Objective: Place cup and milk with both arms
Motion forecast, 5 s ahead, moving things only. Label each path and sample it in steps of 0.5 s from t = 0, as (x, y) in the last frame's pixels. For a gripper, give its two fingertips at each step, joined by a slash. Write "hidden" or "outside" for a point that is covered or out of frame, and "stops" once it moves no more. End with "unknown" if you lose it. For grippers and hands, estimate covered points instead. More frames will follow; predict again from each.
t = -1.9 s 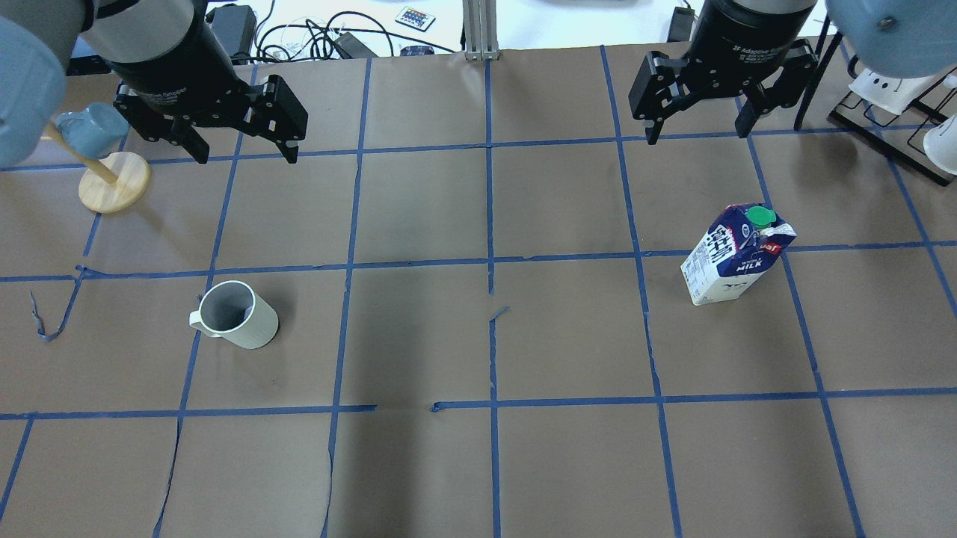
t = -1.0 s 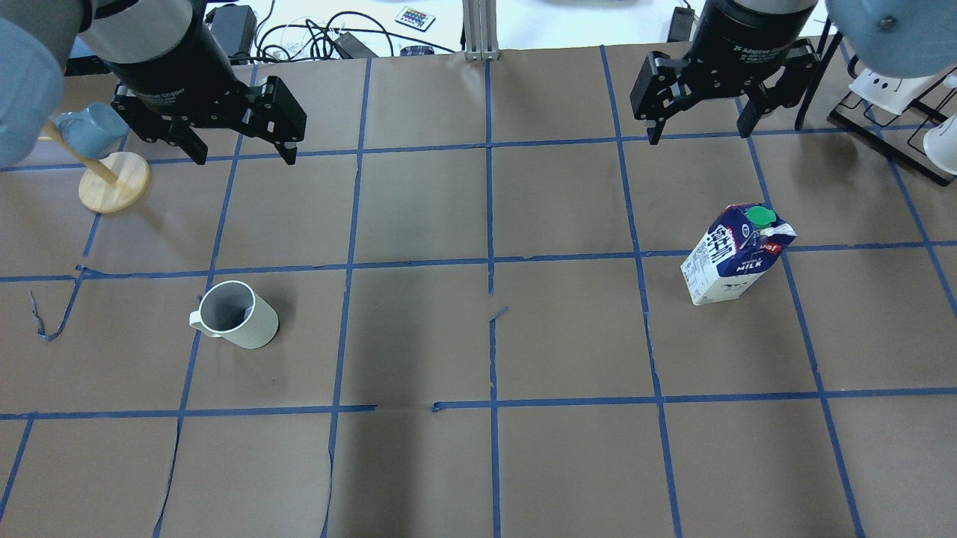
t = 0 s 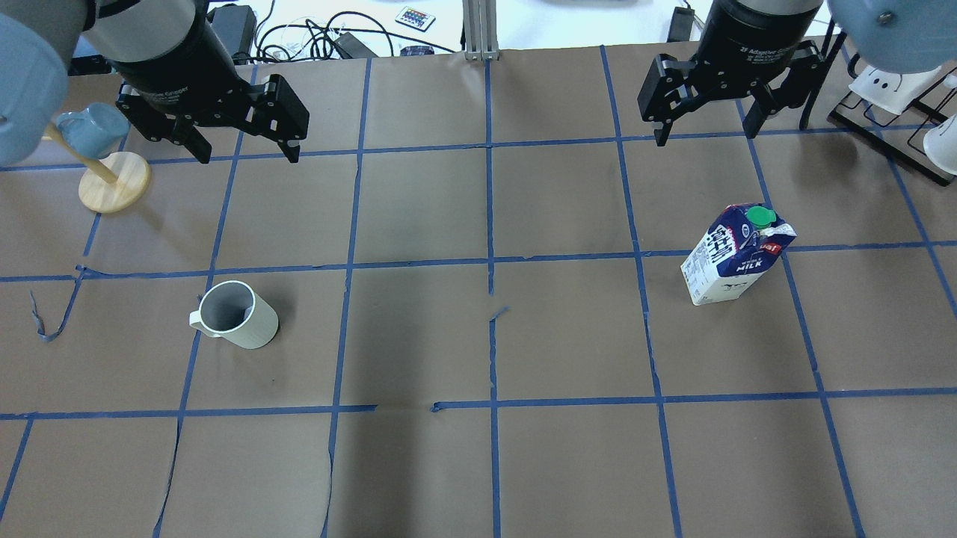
blue and white milk carton: (736, 254) (736, 254) (736, 254) (736, 254) (736, 254) (736, 254) (736, 254) (738, 253) (745, 251) (722, 221) (656, 215)
robot's left gripper: (213, 158)/(293, 156) (213, 157)/(294, 155) (213, 157)/(294, 155) (213, 157)/(293, 155) (195, 164)/(274, 162) (175, 209)/(242, 208) (224, 261)/(279, 264) (238, 292)/(290, 296) (227, 287)/(281, 291) (228, 304)/(284, 298) (253, 322)/(274, 320)
robot's right gripper: (662, 141)/(743, 134) (660, 141)/(742, 133) (660, 142)/(742, 134) (664, 141)/(746, 134) (694, 160)/(767, 152) (716, 199)/(780, 191) (711, 230)/(770, 220) (717, 238)/(761, 229) (741, 232)/(761, 227) (718, 195)/(738, 192) (629, 197)/(648, 196)

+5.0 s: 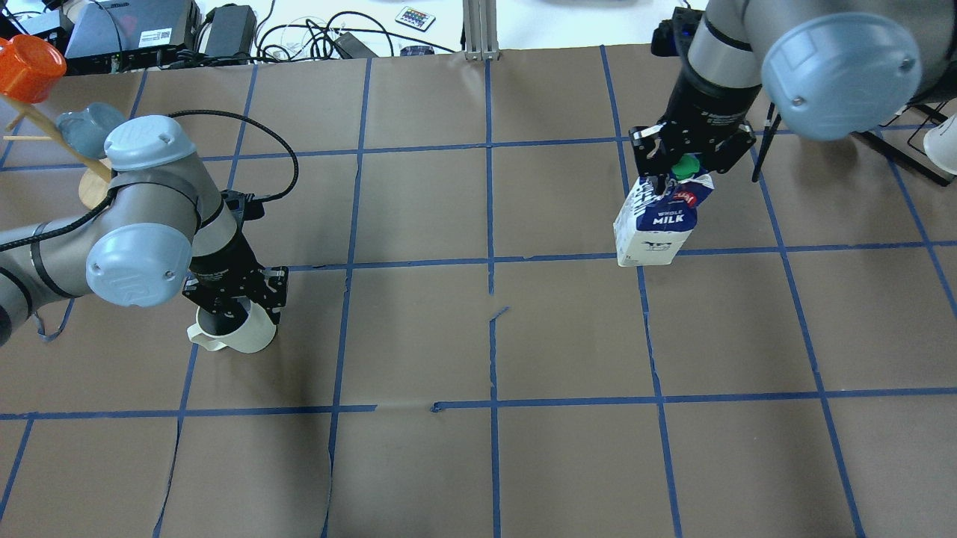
white mug: (233, 320) (270, 301) (309, 277) (339, 250) (338, 246) (354, 235) (405, 206) (456, 177) (484, 160) stops
blue and white milk carton: (661, 214) (588, 237) (534, 262) (522, 282) (521, 279) (527, 270) (549, 248) (572, 226) (586, 214) (590, 203) (574, 155)
robot's left gripper: (252, 323)/(276, 320) (265, 292)/(267, 292) (335, 260)/(337, 259) (356, 225)/(359, 225) (355, 224)/(357, 223) (369, 213)/(371, 212) (428, 183)/(430, 181) (472, 132)/(474, 131) (498, 148)/(505, 147) (412, 104)/(466, 93) (279, 113)/(340, 115)
robot's right gripper: (633, 196)/(653, 195) (567, 209)/(585, 210) (522, 244)/(540, 245) (514, 264)/(531, 264) (512, 260)/(529, 258) (513, 251)/(530, 250) (534, 213)/(551, 213) (572, 197)/(589, 197) (581, 194)/(598, 194) (585, 188)/(602, 188) (563, 127)/(580, 127)

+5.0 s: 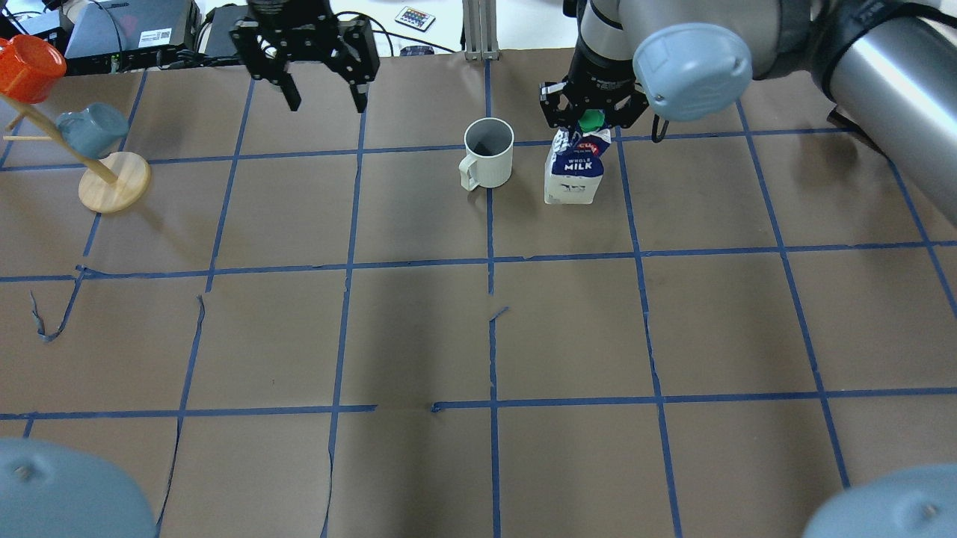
blue and white milk carton: (576, 160) (550, 110) (550, 123) (552, 133) stops
robot's left gripper: (286, 111)/(347, 112) (204, 152)/(281, 158) (198, 204)/(275, 212) (188, 193)/(266, 200) (179, 179)/(259, 186) stops
robot's right gripper: (566, 131)/(583, 131) (543, 82)/(558, 82) (543, 100)/(558, 100) (542, 112)/(562, 112) (521, 92)/(577, 91) (549, 41)/(615, 40) (637, 75)/(714, 63) (640, 118)/(717, 104) stops

